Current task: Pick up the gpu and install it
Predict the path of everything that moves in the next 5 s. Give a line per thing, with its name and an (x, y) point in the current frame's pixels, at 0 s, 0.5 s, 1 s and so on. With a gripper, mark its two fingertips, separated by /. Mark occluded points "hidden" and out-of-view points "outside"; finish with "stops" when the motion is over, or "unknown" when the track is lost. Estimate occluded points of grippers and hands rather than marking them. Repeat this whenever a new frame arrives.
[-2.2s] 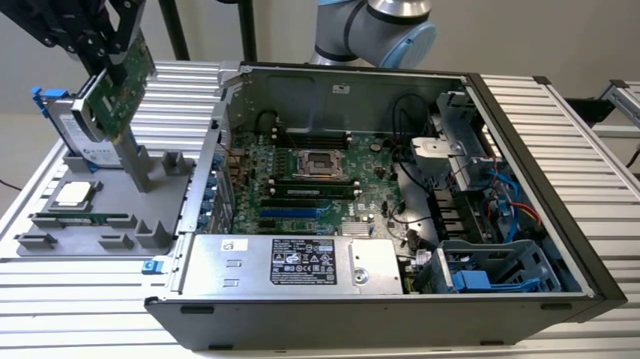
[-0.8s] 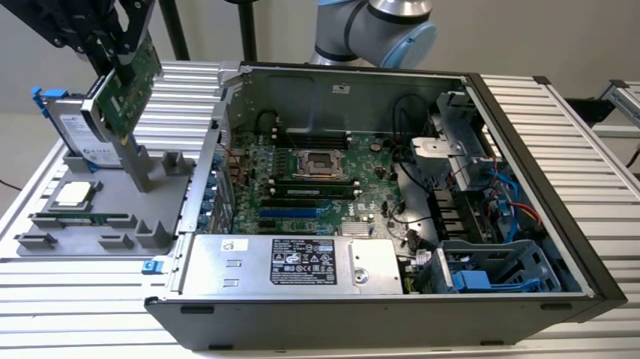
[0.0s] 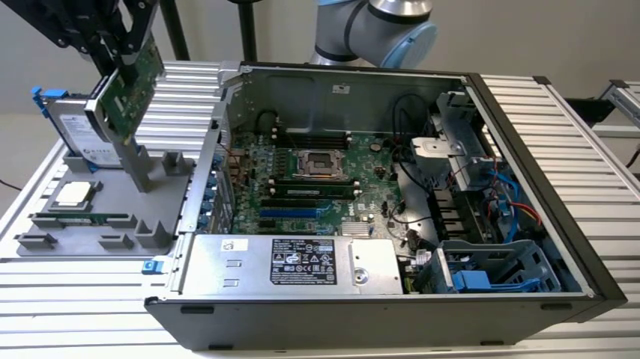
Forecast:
green graphics card: (123, 88) (125, 88) (127, 88) (131, 88) (135, 88) (138, 88) (142, 88) (146, 88) (150, 88) (153, 88) (155, 88)
gripper: (121, 81)/(121, 81) (124, 81)/(124, 81) (124, 81)/(124, 81) (127, 81)/(127, 81) (133, 81)/(133, 81) (137, 82)/(137, 82) (141, 82)/(141, 82) (145, 82)/(145, 82) (149, 82)/(149, 82) (152, 82)/(152, 82) (155, 82)/(155, 82)

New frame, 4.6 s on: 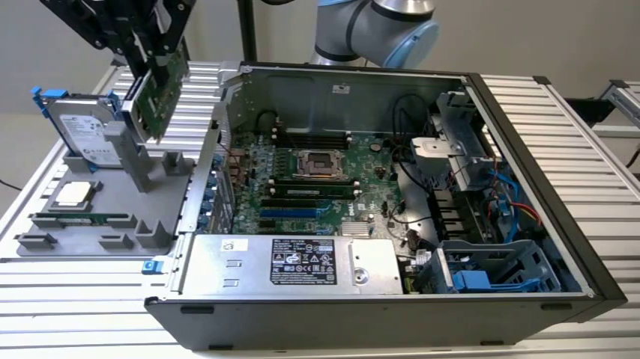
green graphics card: (154, 88) (156, 88) (158, 88) (161, 88) (163, 88) (165, 88) (168, 88) (172, 88) (175, 88) (179, 88) (182, 88)
gripper: (153, 82)/(153, 82) (155, 82)/(155, 82) (158, 82)/(158, 82) (160, 82)/(160, 82) (163, 82)/(163, 82) (165, 82)/(165, 82) (167, 82)/(167, 82) (170, 83)/(170, 83) (175, 83)/(175, 83) (181, 83)/(181, 83) (181, 83)/(181, 83)

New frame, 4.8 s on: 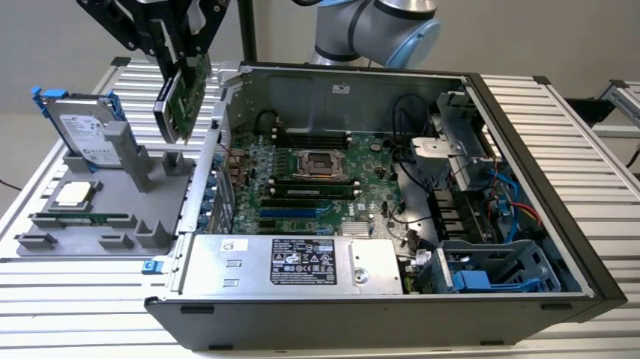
green graphics card: (181, 88) (184, 88) (187, 88) (190, 88) (193, 88) (197, 88) (200, 88) (203, 88) (205, 88) stops
gripper: (181, 83)/(181, 83) (182, 83)/(182, 83) (185, 83)/(185, 83) (189, 83)/(189, 83) (193, 83)/(193, 83) (196, 83)/(196, 83) (200, 84)/(200, 84) (203, 84)/(203, 84) (205, 84)/(205, 84) stops

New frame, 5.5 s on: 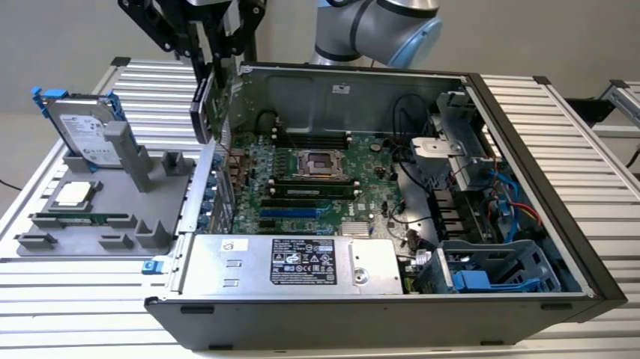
green graphics card: (212, 88) (215, 88) (219, 88) (222, 88) (226, 88) (229, 88) (232, 88) (235, 88) (238, 88) (242, 88) (245, 88)
gripper: (213, 84)/(213, 84) (216, 84)/(216, 84) (219, 84)/(219, 84) (222, 84)/(222, 84) (226, 84)/(226, 84) (229, 84)/(229, 84) (233, 85)/(233, 85) (236, 85)/(236, 85) (239, 85)/(239, 85) (242, 85)/(242, 85) (246, 85)/(246, 85)

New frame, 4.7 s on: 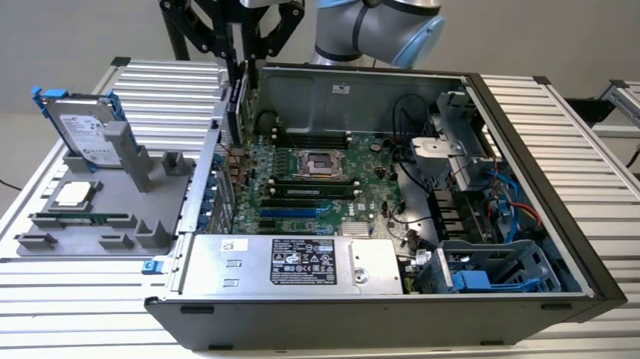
green graphics card: (243, 88) (246, 88) (249, 88) (252, 88) (255, 88) (258, 88) (262, 88) (267, 88) (271, 88) (276, 88) (281, 88)
gripper: (244, 85)/(244, 85) (247, 85)/(247, 85) (250, 85)/(250, 85) (253, 85)/(253, 85) (256, 85)/(256, 85) (259, 85)/(259, 85) (263, 86)/(263, 86) (267, 86)/(267, 86) (272, 86)/(272, 86) (276, 86)/(276, 86) (281, 86)/(281, 86)

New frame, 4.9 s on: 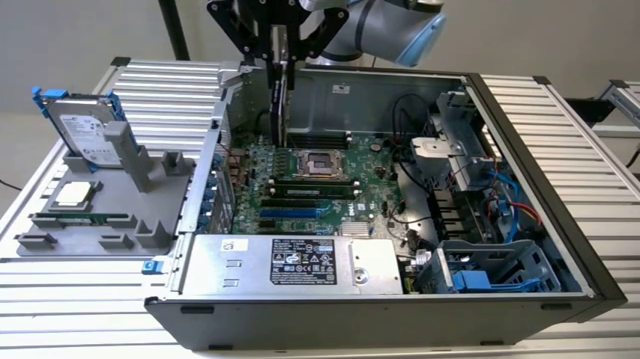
green graphics card: (280, 88) (284, 88) (288, 88) (292, 88) (296, 88) (299, 88) (302, 88) (305, 88) (307, 88) (310, 88) (314, 88)
gripper: (280, 86)/(280, 86) (284, 86)/(284, 86) (288, 86)/(288, 86) (292, 86)/(292, 86) (295, 87)/(295, 87) (298, 87)/(298, 87) (301, 87)/(301, 87) (303, 87)/(303, 87) (306, 87)/(306, 87) (309, 87)/(309, 87) (312, 87)/(312, 87)

